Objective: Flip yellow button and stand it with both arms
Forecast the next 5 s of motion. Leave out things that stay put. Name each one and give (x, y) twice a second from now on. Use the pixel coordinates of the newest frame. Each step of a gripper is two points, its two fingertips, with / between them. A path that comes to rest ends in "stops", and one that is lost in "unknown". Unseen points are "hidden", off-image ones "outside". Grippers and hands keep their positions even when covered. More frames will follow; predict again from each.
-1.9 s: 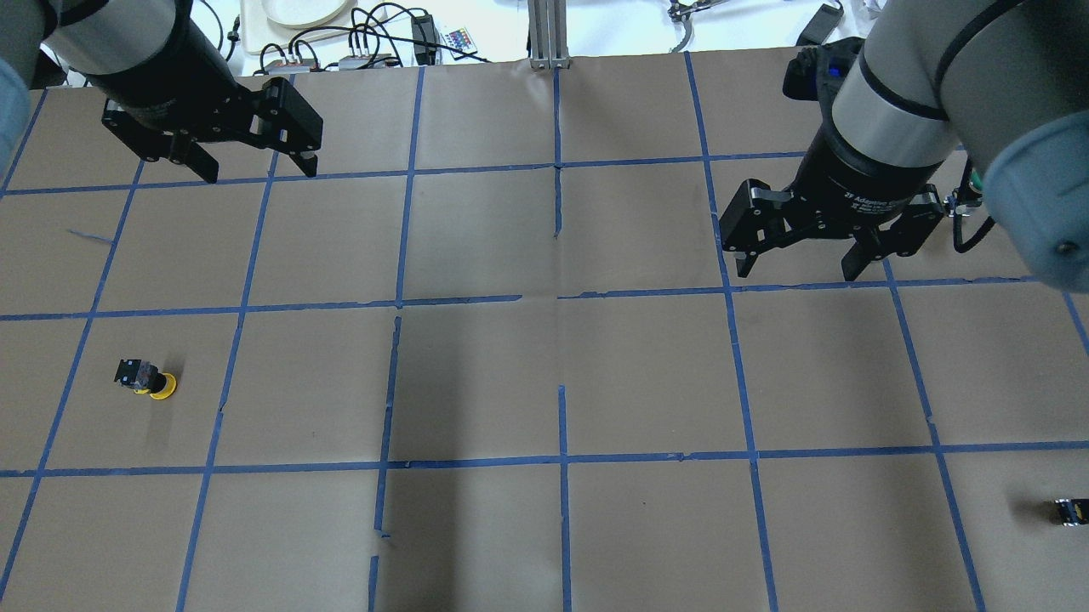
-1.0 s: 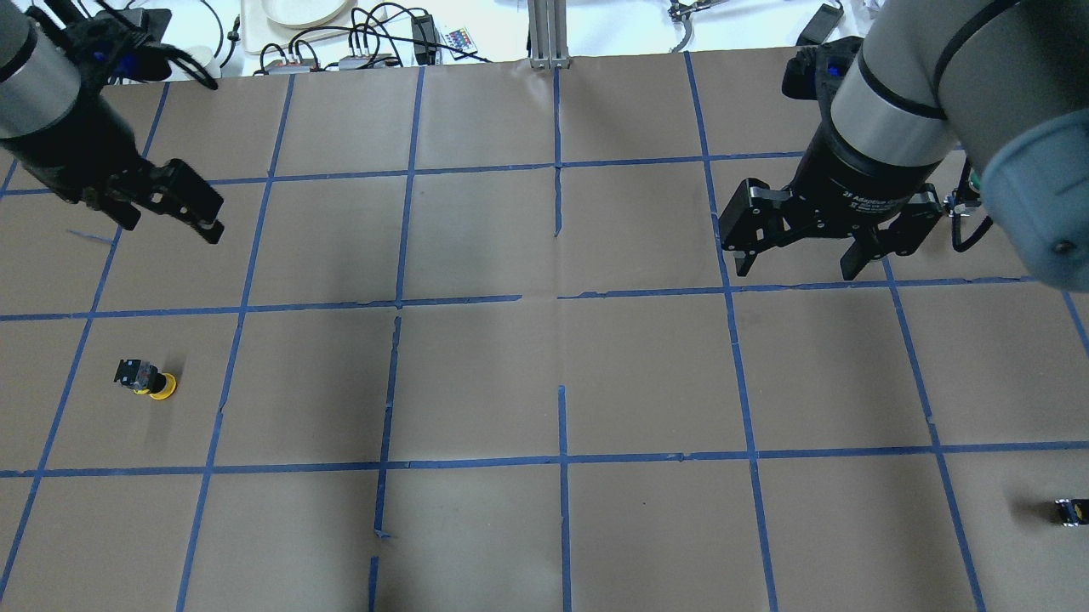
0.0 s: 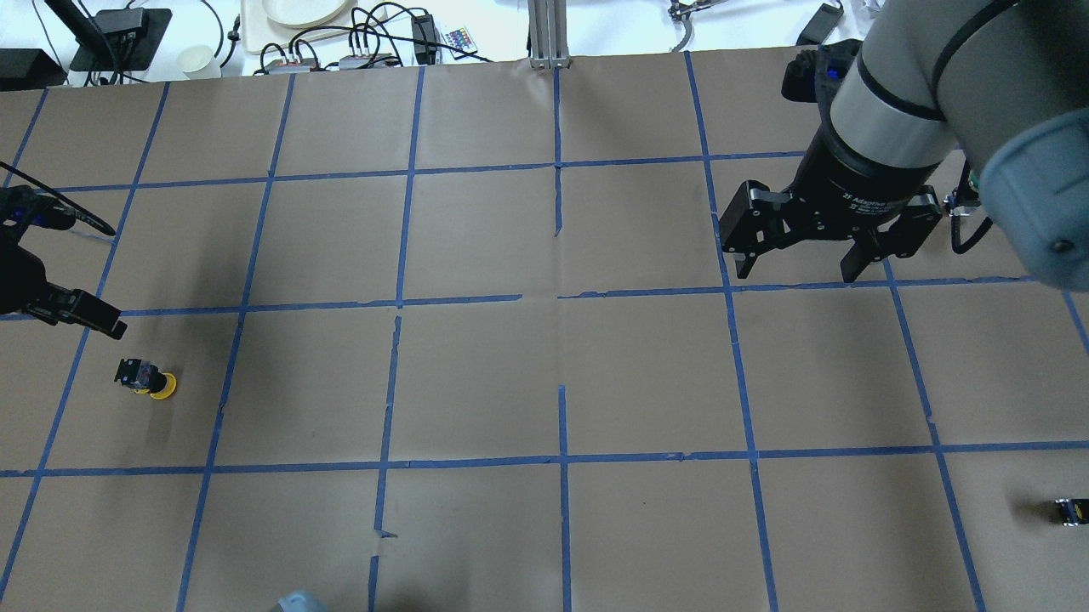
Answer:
yellow push button: (146, 379) (146, 379) (146, 379) (145, 374) (148, 350) (203, 306) (298, 253) (438, 157) (526, 85) (544, 55) (548, 44)
robot's left gripper: (58, 319)/(118, 331) (94, 369)/(154, 369) (98, 385)/(157, 382) (106, 384)/(148, 381) (111, 354)/(133, 352) (144, 318)/(163, 315) (274, 263)/(287, 253) (417, 182)/(423, 160) (511, 116)/(513, 83) (524, 87)/(525, 51) (528, 80)/(528, 43)
robot's right gripper: (749, 273)/(846, 277) (748, 286)/(845, 289) (750, 299)/(846, 303) (750, 303)/(846, 307) (749, 304)/(844, 307) (749, 302)/(845, 306) (742, 292)/(838, 311) (694, 243)/(771, 305) (681, 160)/(730, 251) (689, 98)/(717, 197) (680, 28)/(694, 142)

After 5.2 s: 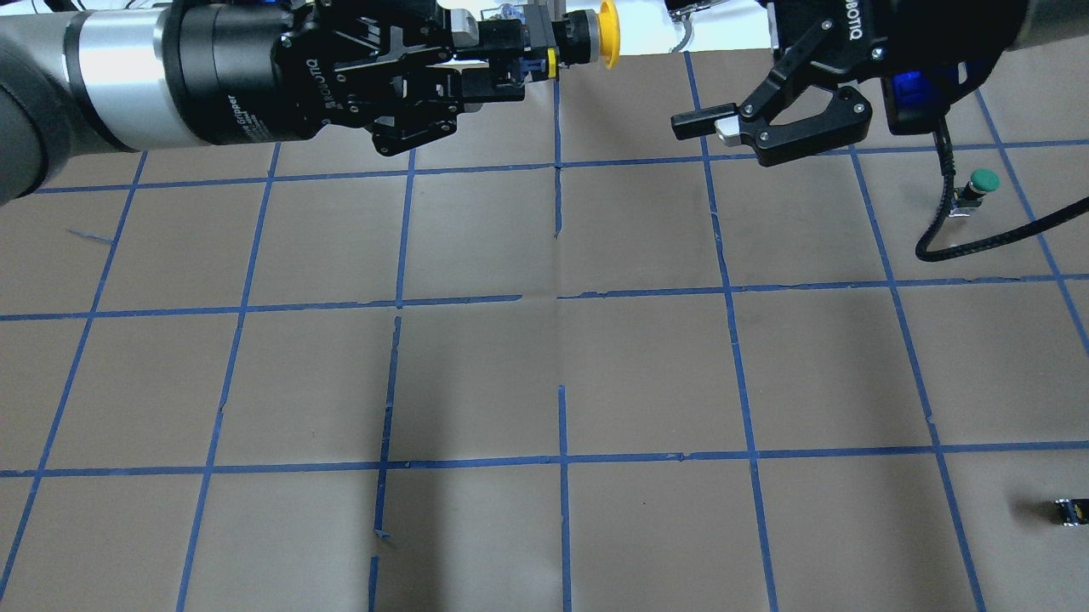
yellow push button: (550, 41) (551, 38) (551, 34) (554, 35) (560, 38) (584, 39) (631, 62) (759, 156) (868, 244) (934, 298) (957, 315)
robot's left gripper: (529, 80)/(529, 42) (530, 79)/(530, 40) (531, 73)/(530, 34) (532, 73)/(531, 33) (532, 74)/(531, 34) (523, 93)/(519, 8) (499, 89)/outside (486, 27)/outside (457, 53)/outside (342, 169)/(408, 122) (195, 207)/(286, 197)
robot's right gripper: (662, 7)/(673, 129) outside/(618, 115) outside/(604, 114) (583, 11)/(587, 96) (579, 24)/(581, 80) (581, 12)/(582, 67) (656, 30)/(658, 79) (770, 125)/(786, 169) (881, 232)/(918, 256) (946, 289)/(987, 302) (983, 318)/(1022, 325)

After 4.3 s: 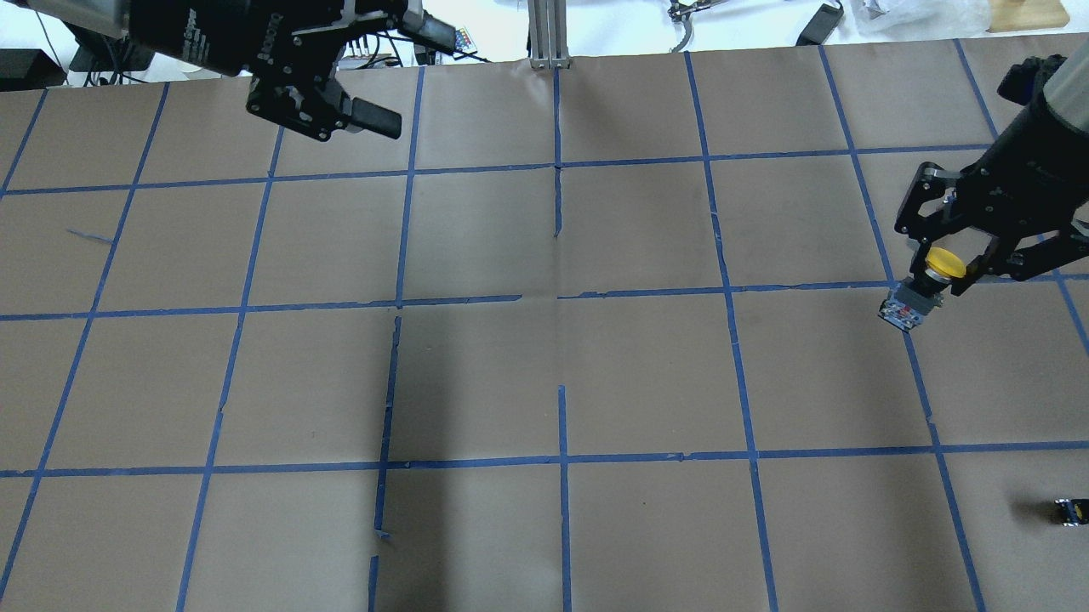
yellow push button: (922, 289) (946, 307) (969, 325) (987, 322) (1012, 323) (1031, 333) (1029, 342) stops
robot's left gripper: (407, 122)/(455, 45) (254, 199)/(335, 175) (181, 212)/(276, 209) (198, 208)/(292, 209) (254, 186)/(344, 190) (266, 192)/(354, 194) stops
robot's right gripper: (916, 269)/(957, 287) (973, 305)/(1014, 314) (985, 323)/(1023, 328) (979, 306)/(1012, 308) (1020, 310)/(1052, 307) (1029, 317)/(1059, 312) (1030, 329)/(1060, 325) (1027, 333)/(1056, 330) (1026, 335)/(1054, 331) (1023, 337)/(1056, 333) (1020, 337)/(1076, 330)

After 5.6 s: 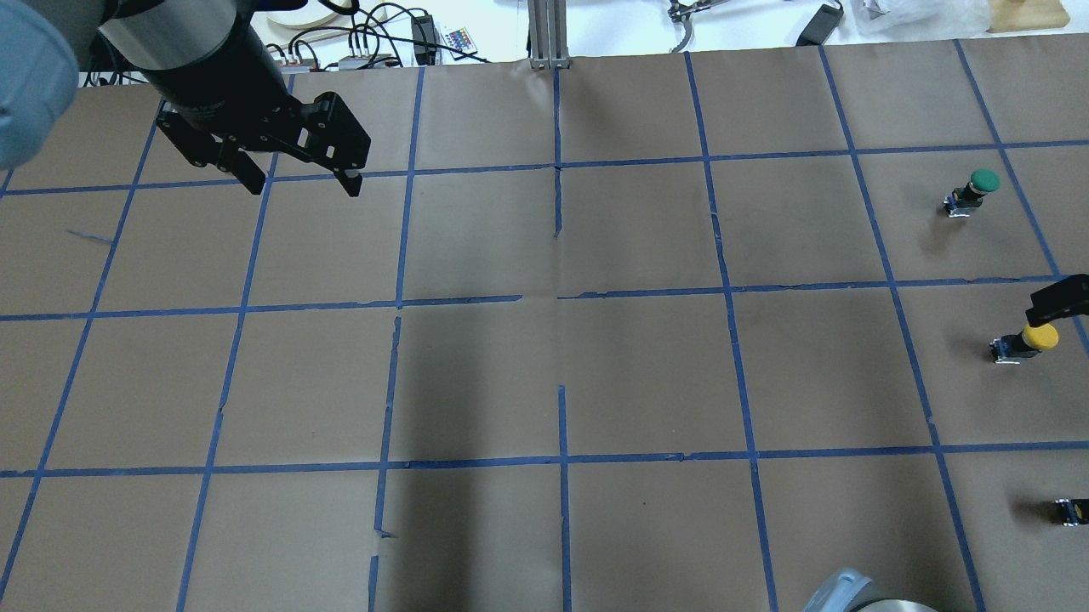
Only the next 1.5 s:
robot's right gripper: (1038, 317)/outside (935, 282)/(1022, 291) (812, 260)/(905, 267) (749, 210)/(844, 217)

